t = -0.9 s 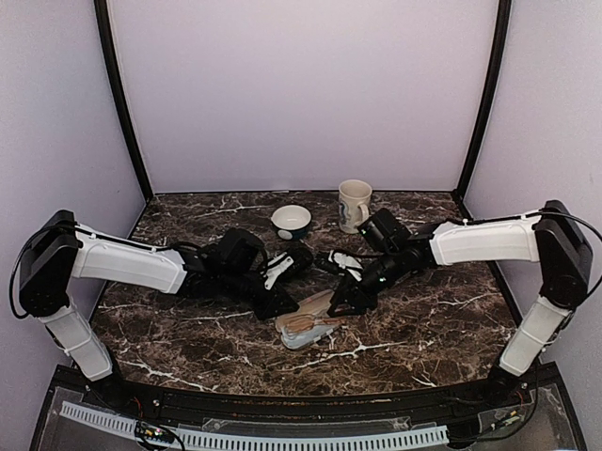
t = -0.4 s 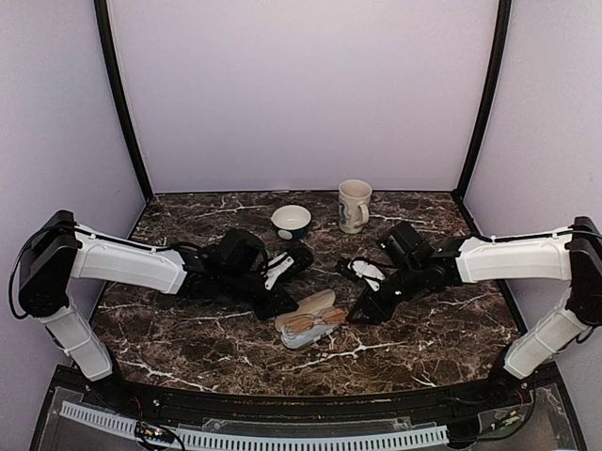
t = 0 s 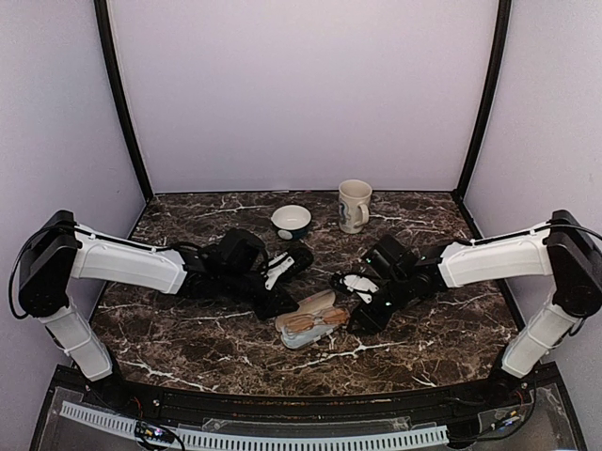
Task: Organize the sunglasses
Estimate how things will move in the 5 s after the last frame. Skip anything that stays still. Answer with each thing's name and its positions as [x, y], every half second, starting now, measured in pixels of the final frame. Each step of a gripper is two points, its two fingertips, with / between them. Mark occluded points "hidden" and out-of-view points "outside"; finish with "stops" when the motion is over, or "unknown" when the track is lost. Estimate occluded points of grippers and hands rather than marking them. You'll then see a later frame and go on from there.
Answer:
brown glasses case with red stripe: [309, 320] [309, 320] [309, 321] [309, 322] [309, 322] [309, 322] [312, 324] [316, 326] [320, 328] [323, 330] [325, 332]
orange-tinted sunglasses: [315, 320] [315, 320] [314, 322] [313, 323] [312, 324] [311, 325] [313, 327] [317, 328] [321, 329] [324, 331] [325, 333]
robot's left gripper: [294, 304]/[297, 308] [295, 304]/[298, 308] [295, 304]/[298, 308] [296, 304]/[299, 308] [296, 304]/[299, 308] [297, 304]/[300, 309] [299, 306]/[302, 312] [302, 308]/[305, 313] [308, 313]/[311, 319] [315, 322]/[318, 328] [318, 327]/[321, 334]
robot's right gripper: [348, 331]/[357, 319] [346, 326]/[352, 317] [343, 321]/[349, 312] [344, 324]/[349, 314] [342, 328]/[346, 317] [341, 325]/[348, 312] [342, 316]/[351, 305] [346, 325]/[357, 318] [345, 327]/[357, 323] [347, 330]/[358, 327] [348, 332]/[359, 328]

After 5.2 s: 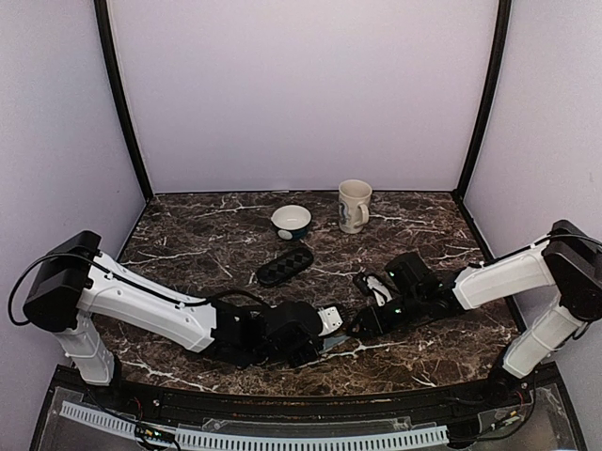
brown glasses case with red stripe: [325, 332] [325, 330] [325, 331] [327, 331] [327, 330] [327, 319] [328, 296] [328, 288] stops
robot's left gripper: [319, 330]/[322, 336] [317, 362]/[319, 369] [307, 340]/[316, 366] [302, 310]/[317, 339] [302, 323]/[316, 354] [298, 311]/[311, 331] [315, 283]/[330, 300] [307, 285]/[328, 306] [270, 252]/[302, 273] [172, 227]/[210, 230] [154, 223]/[192, 225]
robot's right gripper: [348, 332]/[358, 328] [349, 339]/[360, 335] [356, 327]/[368, 323] [359, 322]/[373, 317] [359, 322]/[374, 318] [364, 318]/[380, 314] [371, 306]/[389, 301] [374, 293]/[403, 288] [388, 259]/[424, 255] [409, 221]/[448, 219] [432, 209]/[472, 209]

